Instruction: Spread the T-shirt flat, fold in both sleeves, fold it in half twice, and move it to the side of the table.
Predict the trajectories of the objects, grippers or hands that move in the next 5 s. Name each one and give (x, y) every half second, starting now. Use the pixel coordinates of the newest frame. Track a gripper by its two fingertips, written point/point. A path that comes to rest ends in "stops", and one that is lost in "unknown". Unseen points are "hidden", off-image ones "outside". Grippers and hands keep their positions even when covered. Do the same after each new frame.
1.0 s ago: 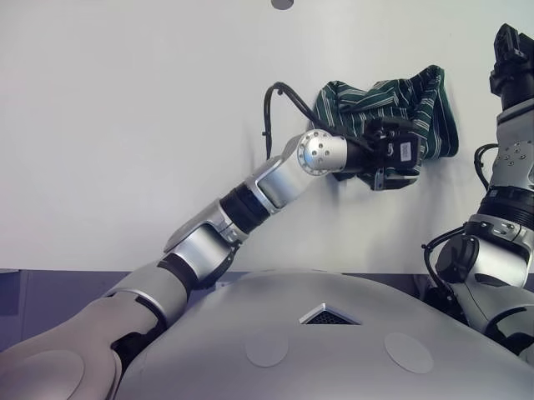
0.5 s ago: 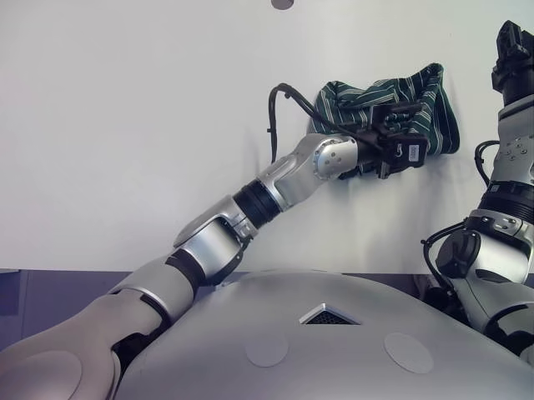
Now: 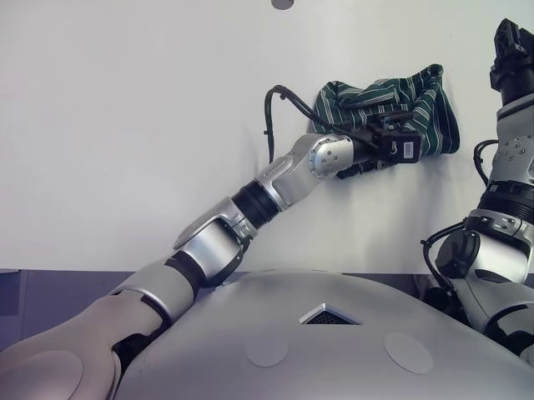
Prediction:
green striped T-shirt: (387, 122) (387, 122) (382, 119) (372, 116) (369, 117) (350, 106) (306, 76) (263, 46) (140, 35) (140, 39) (140, 43)
left gripper: (413, 114)/(406, 150) (409, 115)/(395, 153) (383, 99)/(382, 139) (350, 85)/(368, 127) outside outside outside (248, 30)/(271, 61) (116, 0)/(149, 7) outside outside
right gripper: (505, 19)/(522, 29) (501, 20)/(517, 29) (499, 19)/(517, 27) (487, 8)/(516, 13) (457, 3)/(506, 5) (450, 0)/(506, 0) (479, 0)/(520, 0) (509, 0)/(532, 0) (508, 0)/(532, 0) (440, 0)/(485, 0) (372, 0)/(435, 0)

